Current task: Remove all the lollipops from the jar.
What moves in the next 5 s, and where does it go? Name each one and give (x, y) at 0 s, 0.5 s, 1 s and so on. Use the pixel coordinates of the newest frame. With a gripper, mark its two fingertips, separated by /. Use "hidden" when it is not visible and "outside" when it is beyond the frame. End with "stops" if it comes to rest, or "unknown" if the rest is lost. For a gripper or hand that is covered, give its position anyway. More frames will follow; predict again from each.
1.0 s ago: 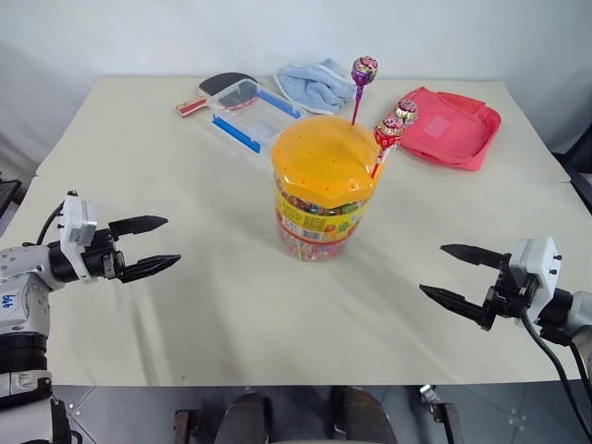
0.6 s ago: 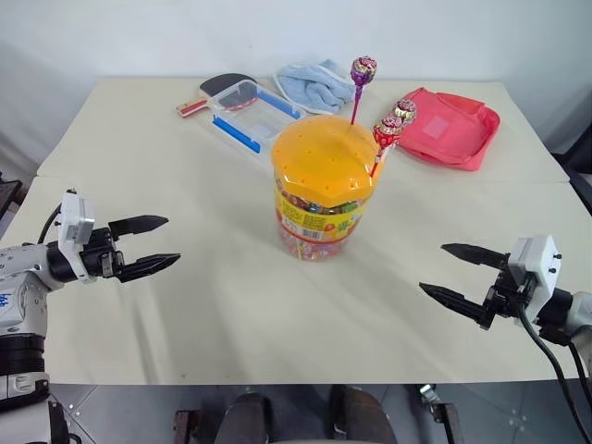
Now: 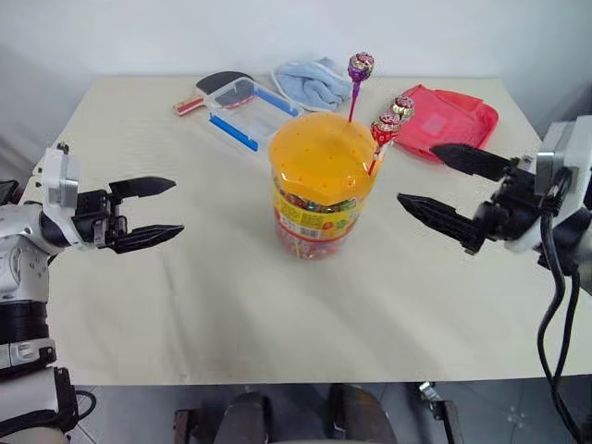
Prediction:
red lollipop: (382, 141) (383, 140) (382, 140) (442, 78) (506, 89) (476, 265) (473, 265) stops
white lollipop: (396, 123) (397, 122) (394, 123) (393, 125) (391, 126) (384, 125) (392, 126) (387, 125) (391, 125) (393, 92) (498, 79)
left gripper: (176, 183)/(184, 227) (184, 176)/(191, 223) (189, 176)/(195, 221) (187, 172)/(193, 217) (189, 170)/(194, 215) (197, 172)/(200, 218) (192, 177)/(195, 225) (194, 168)/(198, 217) (196, 170)/(199, 220) (195, 172)/(198, 223) (195, 165)/(199, 216)
right gripper: (429, 149)/(397, 195) (380, 152)/(360, 201) (358, 153)/(353, 166) (407, 94)/(403, 106) (470, 103)/(466, 112) (468, 268)/(464, 271) (476, 266)/(451, 271) (456, 155)/(423, 180) (378, 125)/(361, 154) (376, 92)/(372, 100) (482, 77)/(478, 82)

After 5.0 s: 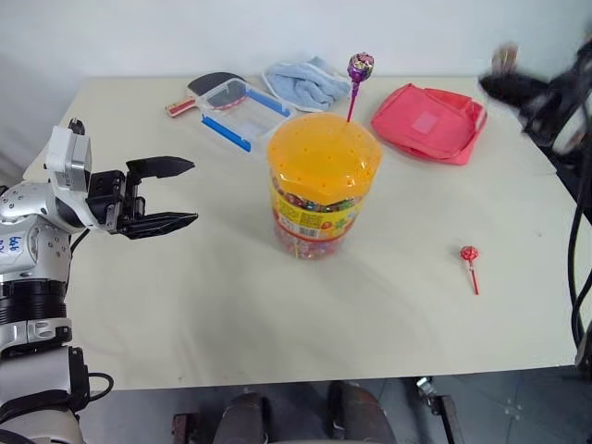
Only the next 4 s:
white lollipop: (498, 79) (438, 205) (421, 233) (421, 233) stops
purple lollipop: (358, 79) (356, 78) (353, 77) (350, 77) (349, 75) (343, 69) (448, 16) (522, 184) (534, 238)
left gripper: (195, 165)/(199, 216) (195, 173)/(199, 222) (192, 175)/(196, 224) (190, 166)/(194, 217) (181, 156)/(187, 209) (173, 152)/(180, 207) (175, 148)/(182, 202) (175, 155)/(181, 207) (176, 183)/(179, 228)
right gripper: (482, 77)/(478, 82) (431, 205)/(428, 208) (435, 196)/(414, 207) (409, 125)/(382, 150) (348, 93)/(333, 117) (327, 70)/(323, 78) (434, 12)/(430, 15) (512, 181)/(508, 184) (532, 246)/(513, 252)

